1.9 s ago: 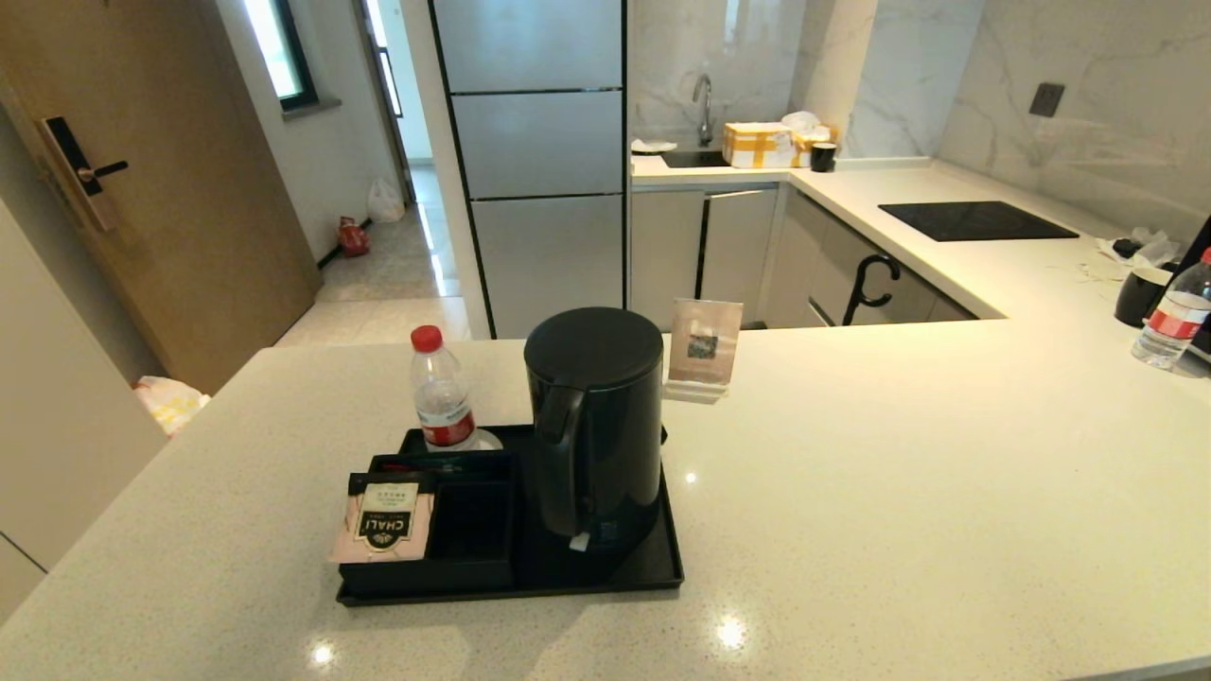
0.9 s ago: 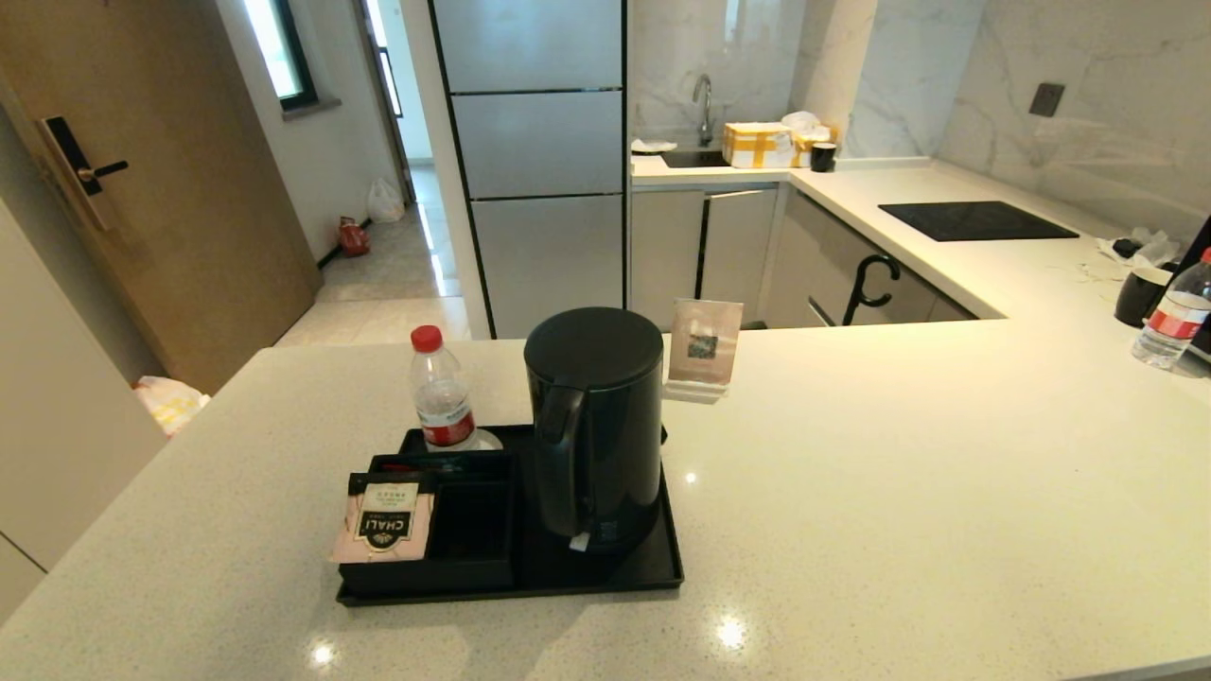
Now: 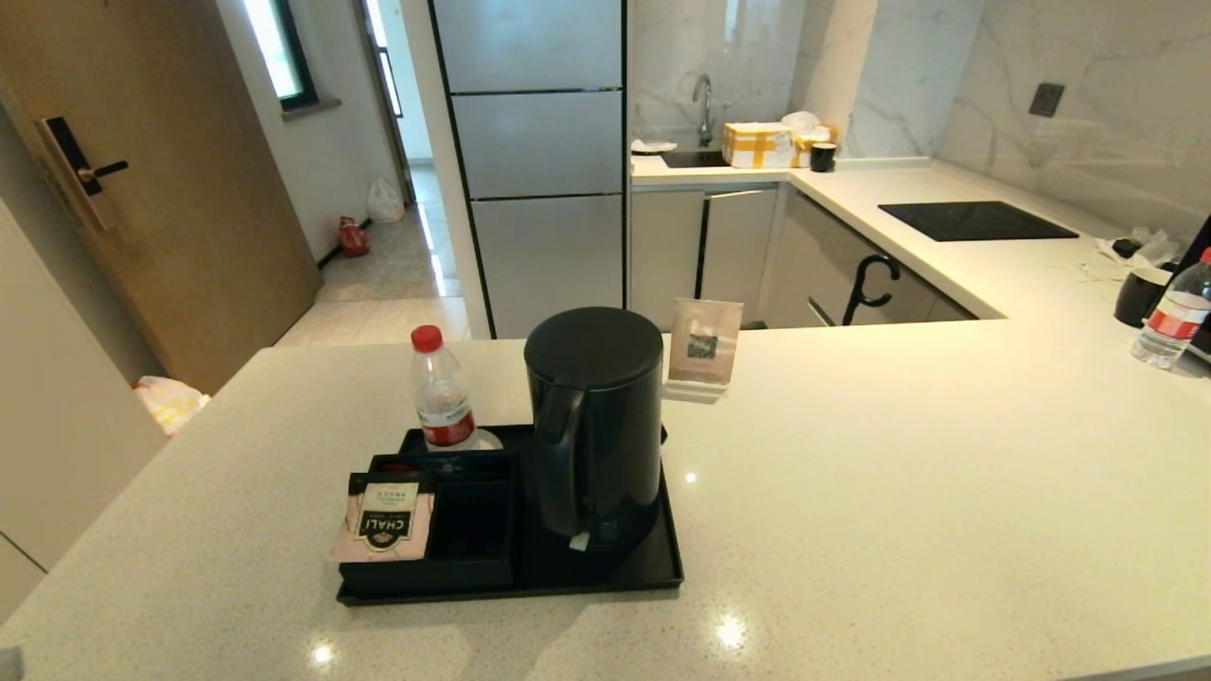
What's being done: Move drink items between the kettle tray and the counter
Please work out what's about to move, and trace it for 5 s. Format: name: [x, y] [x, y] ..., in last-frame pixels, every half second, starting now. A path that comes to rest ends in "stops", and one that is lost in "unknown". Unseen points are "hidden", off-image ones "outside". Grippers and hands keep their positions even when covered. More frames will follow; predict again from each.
robot's left gripper: outside [242, 543] [335, 503] [338, 509] [328, 509] [319, 504] [356, 521] stops

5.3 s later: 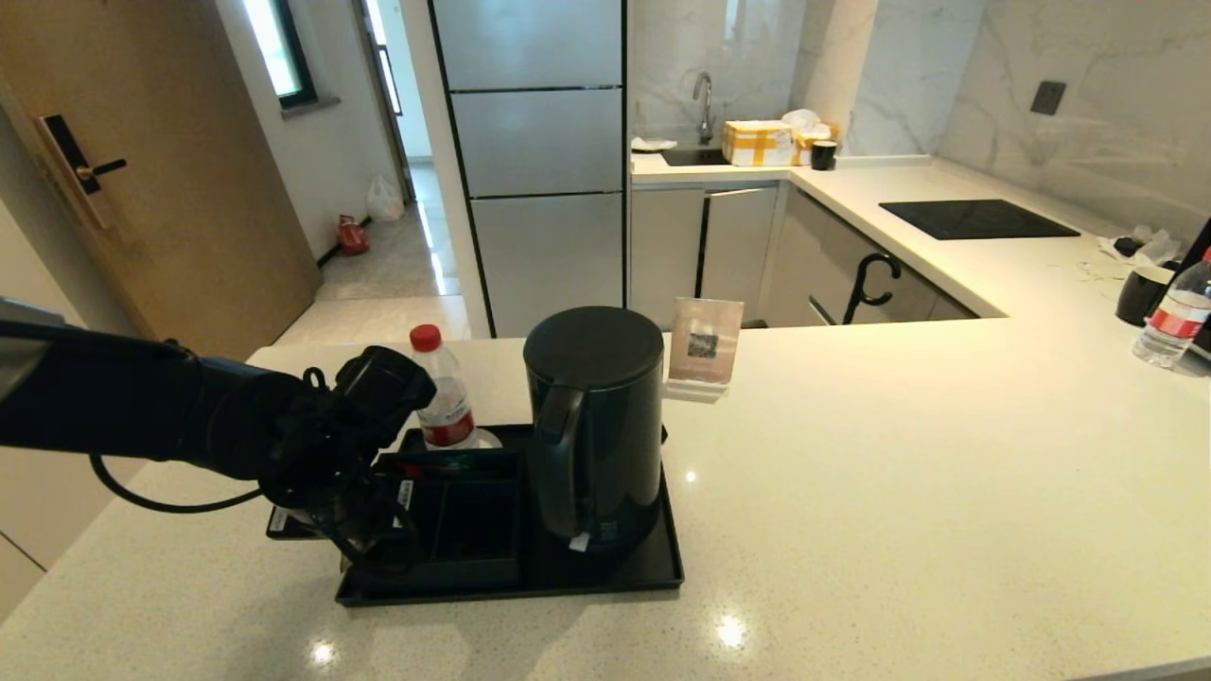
pink and black tea packet: [382, 524] [373, 524] [365, 524] [362, 526] [341, 523] [316, 519] [291, 515] [243, 550] [232, 558] [263, 558] [269, 560]
robot's left gripper: [360, 515] [358, 517] [353, 513] [350, 511] [350, 507] [345, 501] [287, 492] [196, 538] [215, 559] [227, 548] [231, 543]

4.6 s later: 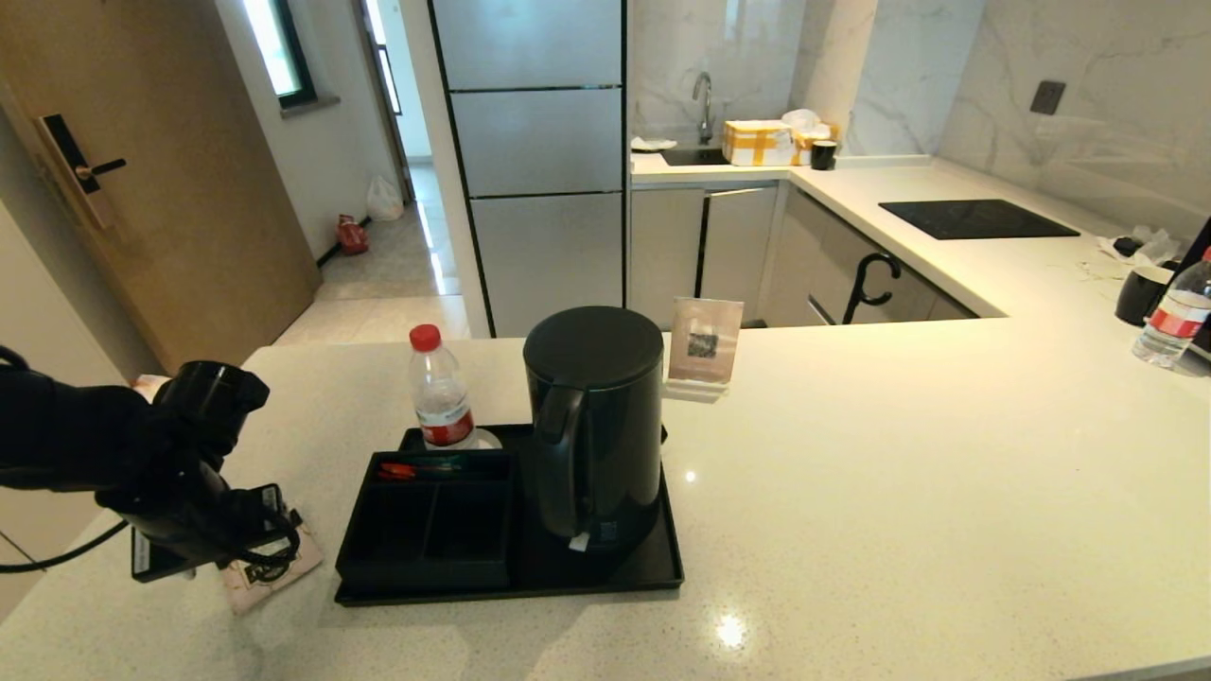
robot's left gripper: [229, 546] [232, 540] [63, 525] outside stops

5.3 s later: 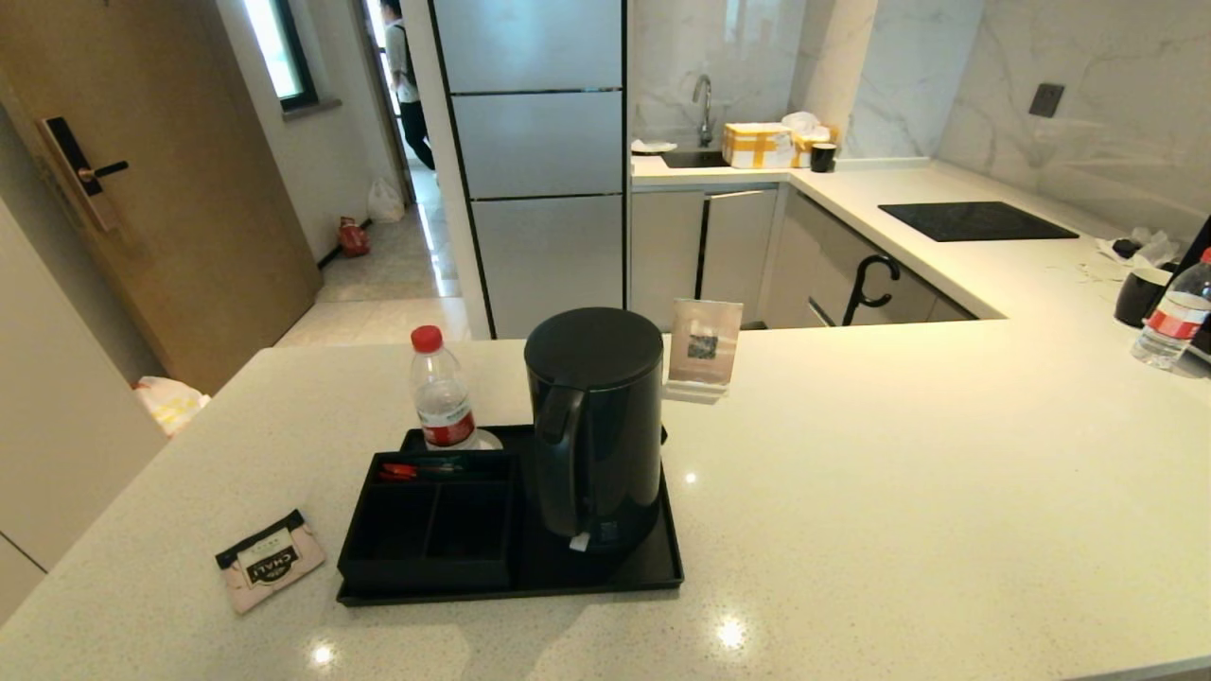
robot's right gripper: outside outside outside outside [1149, 556] [816, 533] [670, 489] [637, 491] [594, 521] [579, 506] [563, 482]

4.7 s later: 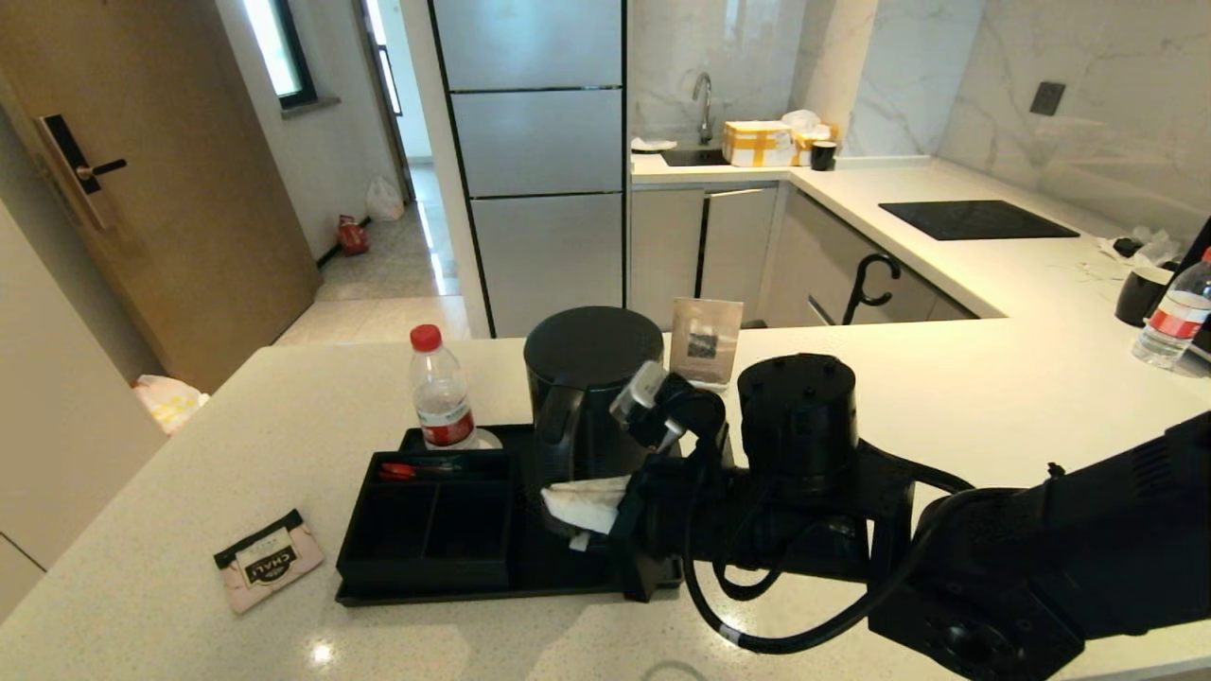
robot's right gripper: [573, 492] [560, 486] [537, 496] [523, 483] [520, 474] [520, 459] [523, 448] [527, 455] [532, 459] [533, 458] [539, 447]

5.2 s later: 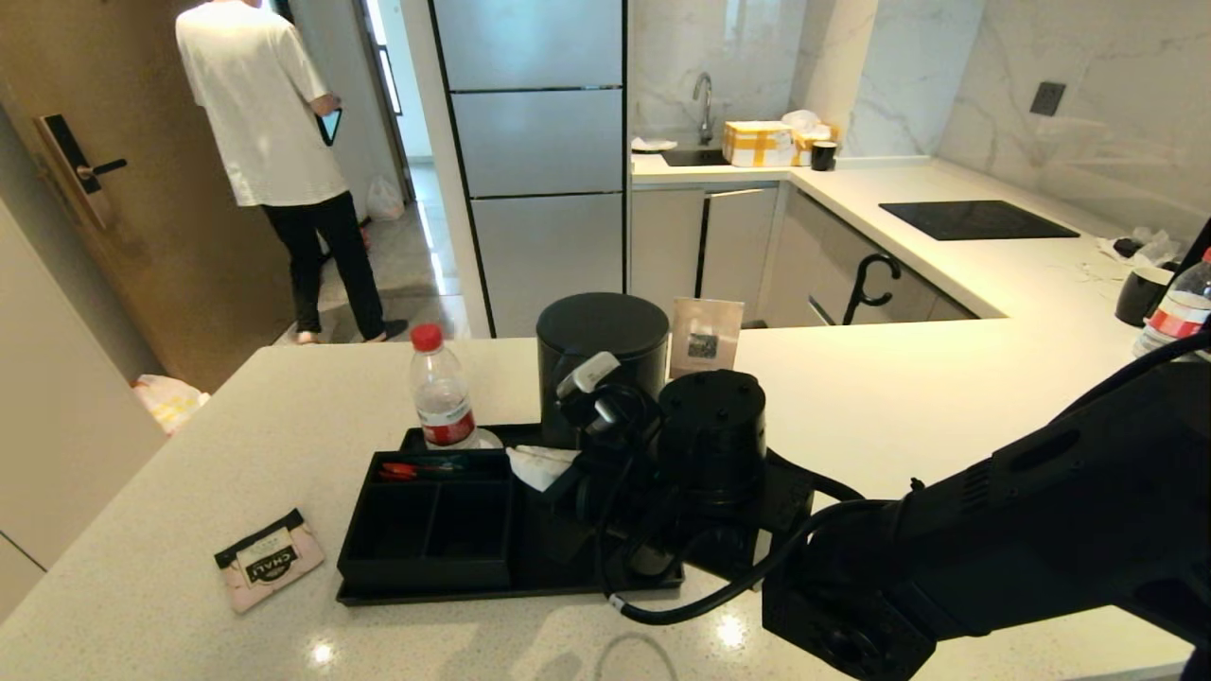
robot's right gripper: [541, 446] [544, 438] [543, 446] [541, 454] [540, 462] [529, 502] [562, 511] [603, 468] [599, 456] [585, 453] [551, 440]

